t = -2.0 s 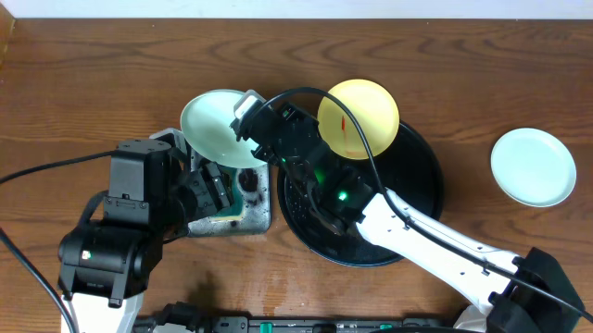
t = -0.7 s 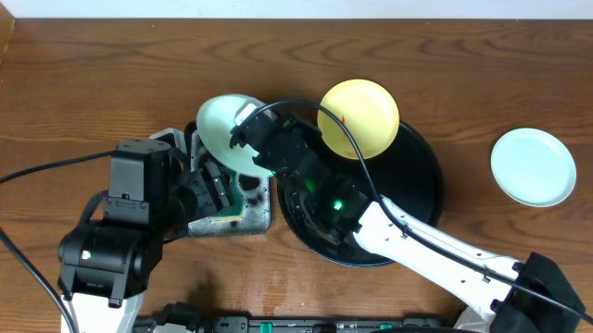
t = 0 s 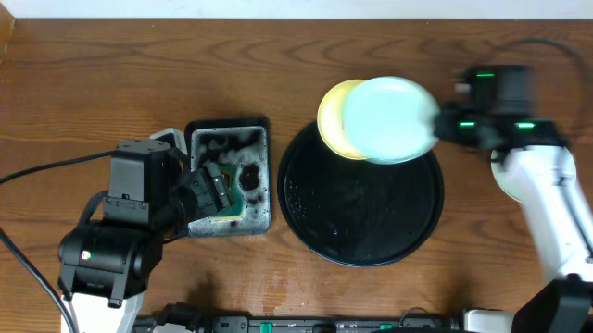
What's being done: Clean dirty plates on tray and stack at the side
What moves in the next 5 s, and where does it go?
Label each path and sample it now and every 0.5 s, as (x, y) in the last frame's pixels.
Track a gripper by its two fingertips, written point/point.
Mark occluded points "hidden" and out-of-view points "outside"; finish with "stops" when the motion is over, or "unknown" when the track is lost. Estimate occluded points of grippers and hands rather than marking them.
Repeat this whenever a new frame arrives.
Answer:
pale green plate: (390, 120) (543, 136) (537, 156) (534, 166) stops
yellow plate: (358, 119) (358, 119) (358, 119) (358, 119) (358, 119) (358, 119) (359, 128) (361, 150) (356, 186) stops
robot's left gripper: (189, 190)/(228, 175) (189, 190)/(228, 175) (189, 190)/(228, 175) (189, 190)/(228, 175) (189, 190)/(228, 175) (189, 190)/(228, 175) (189, 190)/(228, 175) (189, 190)/(228, 175) (189, 190)/(228, 175) (189, 188)/(228, 174) (208, 199)/(234, 190)
robot's right gripper: (435, 120)/(435, 120) (583, 169)/(583, 169) (572, 183)/(578, 194) (524, 112)/(535, 123) (395, 120)/(410, 118) (398, 121)/(403, 121) (397, 123)/(397, 123) (402, 146)/(402, 146) (390, 187)/(402, 190) (392, 154)/(408, 153) (392, 158)/(408, 157)

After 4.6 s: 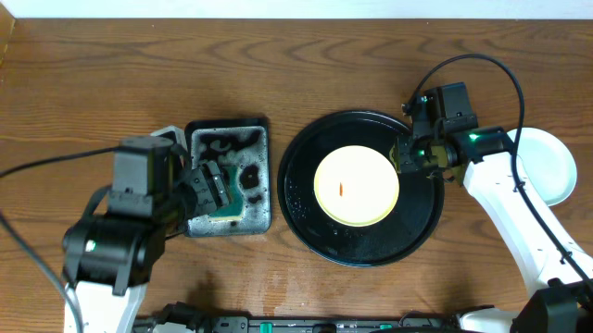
green and yellow sponge: (225, 192) (227, 194) (228, 195) (229, 196) (229, 198) (251, 169) (319, 167) (343, 181) (340, 188) (338, 180) (357, 191)
robot's left gripper: (186, 188)/(225, 174) (215, 196)/(237, 188) (229, 198)/(230, 198) (215, 192)/(239, 185) (227, 201)/(229, 200) (243, 163)/(245, 163) (322, 170)/(324, 170) (358, 194)/(360, 193) (326, 193)/(328, 193) (339, 184)/(341, 183) (354, 197)/(356, 197)
robot's right gripper: (392, 156)/(408, 155) (393, 158)/(408, 157) (393, 160)/(408, 160) (393, 160)/(408, 159) (395, 160)/(410, 159) (393, 172)/(405, 172) (390, 177)/(390, 177) stops

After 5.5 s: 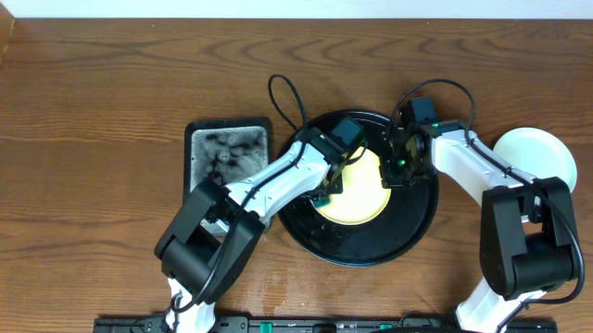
yellow plate: (349, 185) (347, 184) (346, 183) (346, 183) (329, 175) (302, 160) (275, 146) (239, 143) (223, 130) (224, 125) (224, 124)
green and yellow sponge: (326, 184) (341, 188) (325, 188) (263, 180) (237, 179) (234, 182) (232, 185) stops
robot's left gripper: (310, 187)/(312, 187) (346, 184)/(348, 184) (322, 187)/(324, 186) (239, 162)/(241, 161) (214, 182)/(236, 177) (192, 186)/(228, 175) (183, 190)/(225, 178) stops
robot's right gripper: (386, 183)/(386, 183) (384, 183)/(384, 183) (384, 183)/(384, 183) (384, 183)/(384, 183) (384, 181)/(384, 181) (379, 164)/(379, 164) (314, 125)/(314, 125) (277, 118)/(277, 118) (265, 102)/(265, 102) (263, 97)/(263, 97) (262, 96)/(262, 96)

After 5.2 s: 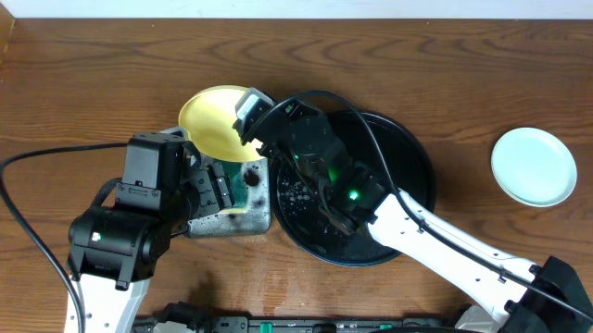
yellow plate: (224, 124) (229, 125) (234, 127) (288, 125) (419, 118) (513, 152) (529, 158) stops
robot's right gripper: (262, 96)/(262, 96) (265, 98)/(265, 98) (268, 100)/(268, 100) (326, 113)/(326, 113) (474, 129)/(474, 129) (575, 184)/(575, 184) (556, 150)/(571, 171) (481, 134)/(507, 141) (426, 187)/(469, 181) (407, 212)/(455, 180) (408, 217)/(458, 195)

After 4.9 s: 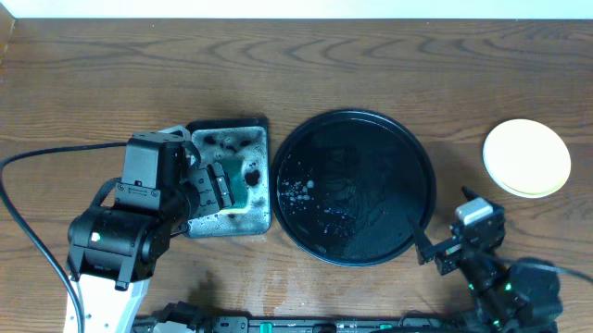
robot's left gripper: (183, 190)/(225, 178) (183, 190)/(225, 178) (183, 190)/(225, 178) (182, 190)/(225, 178) (148, 175)/(188, 162) (162, 188)/(200, 182) (176, 192)/(210, 187) stops
robot's right gripper: (409, 216)/(459, 192) (401, 205)/(449, 185) stops

